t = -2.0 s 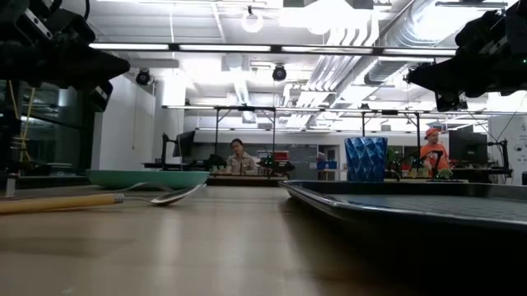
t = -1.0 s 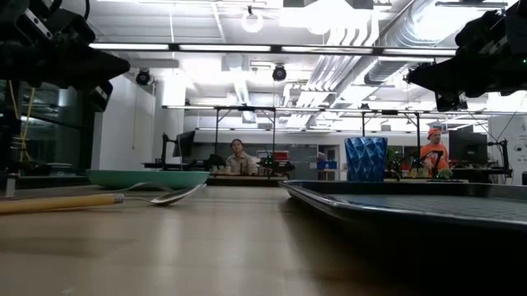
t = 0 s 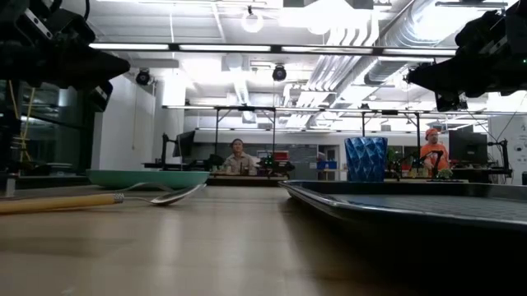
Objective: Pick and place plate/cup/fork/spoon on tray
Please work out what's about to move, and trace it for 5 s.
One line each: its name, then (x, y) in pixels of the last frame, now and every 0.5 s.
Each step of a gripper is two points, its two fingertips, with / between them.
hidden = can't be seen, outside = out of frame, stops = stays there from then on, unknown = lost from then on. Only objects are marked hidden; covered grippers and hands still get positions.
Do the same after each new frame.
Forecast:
blue textured cup: (366, 162) (366, 162) (366, 162) (366, 162) (366, 162) (366, 162) (366, 162) (375, 156) (411, 131) (446, 106) (481, 81)
robot's right gripper: (409, 76)/(409, 76) (409, 76)/(409, 76) (409, 75)/(409, 75) (422, 15)/(422, 15) (382, 37)/(385, 52) (371, 117)/(394, 125) (372, 153)/(396, 155) (391, 144)/(392, 144) (412, 68)/(412, 68) (463, 79)/(463, 79) (476, 85)/(476, 85)

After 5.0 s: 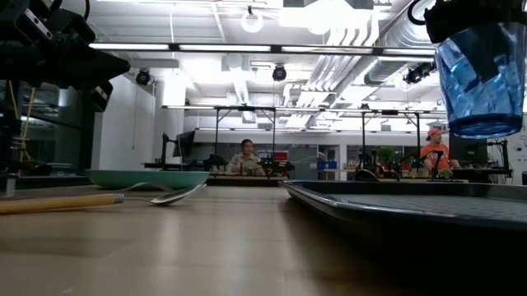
blue textured cup: (481, 81) (488, 95) (497, 138) (468, 142) (452, 143) (437, 141) (438, 158) stops
robot's left gripper: (128, 67)/(128, 66) (128, 67)/(128, 66) (128, 67)/(128, 66) (128, 67)/(128, 66) (128, 67)/(128, 66) (128, 67)/(128, 66) (128, 67)/(128, 66) (128, 67)/(128, 66) (128, 67)/(128, 66) (128, 67)/(128, 66) (132, 52)/(132, 52)
robot's right gripper: (476, 85)/(476, 85) (480, 96)/(480, 96) (493, 125)/(493, 125) (466, 127)/(466, 127) (455, 130)/(455, 130) (445, 131)/(445, 131) (450, 148)/(450, 148) (442, 141)/(456, 142) (414, 91)/(436, 97) (351, 37)/(364, 57) (344, 3)/(353, 29)

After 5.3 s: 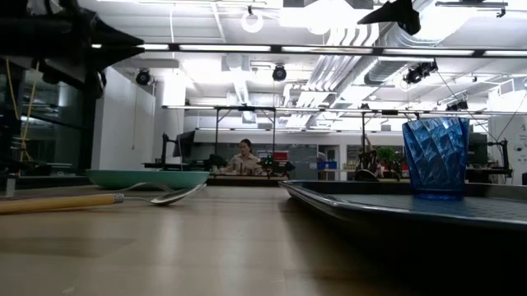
green plate: (148, 179) (148, 179) (148, 179) (147, 179) (150, 161) (194, 112) (284, 55) (360, 38) (415, 81) (471, 125) (478, 136)
robot's left gripper: (145, 50)/(145, 44) (154, 116)/(164, 108) (154, 162)/(164, 161) (142, 183)/(152, 188) (153, 170)/(154, 170) (195, 57)/(195, 57) outside outside (511, 52)/(511, 52) (525, 97)/(525, 97) (509, 122)/(512, 123)
robot's right gripper: outside/(357, 22) outside/(357, 23) outside/(357, 23) outside/(357, 23) outside/(357, 23) outside/(355, 20) outside/(353, 2) outside stops

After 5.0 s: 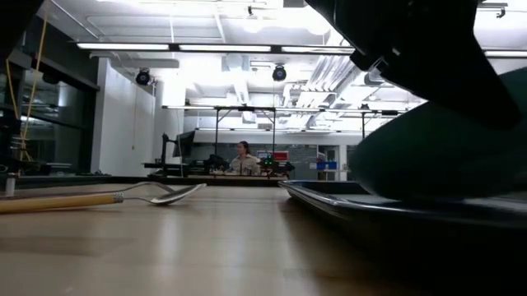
green plate: (478, 136) (476, 184) (473, 190) stops
metal fork: (92, 192) (92, 192) (92, 192) (92, 192) (92, 192) (92, 192) (92, 192) (92, 192) (93, 192) (94, 192) (111, 181)
robot's left gripper: (509, 122)/(512, 123) (515, 115)/outside (486, 44)/(525, 17) outside outside outside outside (131, 112)/(140, 104) (123, 167)/(139, 167) (126, 197)/(143, 200) (158, 142)/(158, 141)
robot's right gripper: outside outside outside outside outside outside outside outside/(372, 5) outside/(373, 8) stops

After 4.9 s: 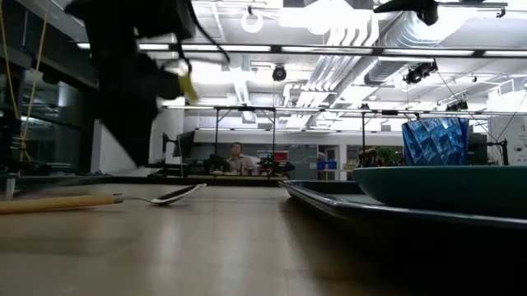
metal fork: (99, 178) (161, 191) (174, 193) (174, 193) (174, 193) (174, 193) (183, 143) (192, 92) (199, 52) hidden hidden
robot's left gripper: (146, 163)/(147, 163) (193, 57)/(193, 57) (197, 71)/(197, 71) (206, 69)/(206, 69) (188, 111)/(189, 111) (177, 160)/(198, 152) (182, 197)/(208, 192) (202, 165)/(203, 164) (238, 24)/(238, 24) outside outside
robot's right gripper: outside/(374, 10) outside/(374, 10) outside/(375, 11) outside/(375, 11) outside/(380, 22) (373, 3)/(383, 27) (373, 4)/(384, 27) (373, 4)/(384, 27) outside/(368, 6) outside outside

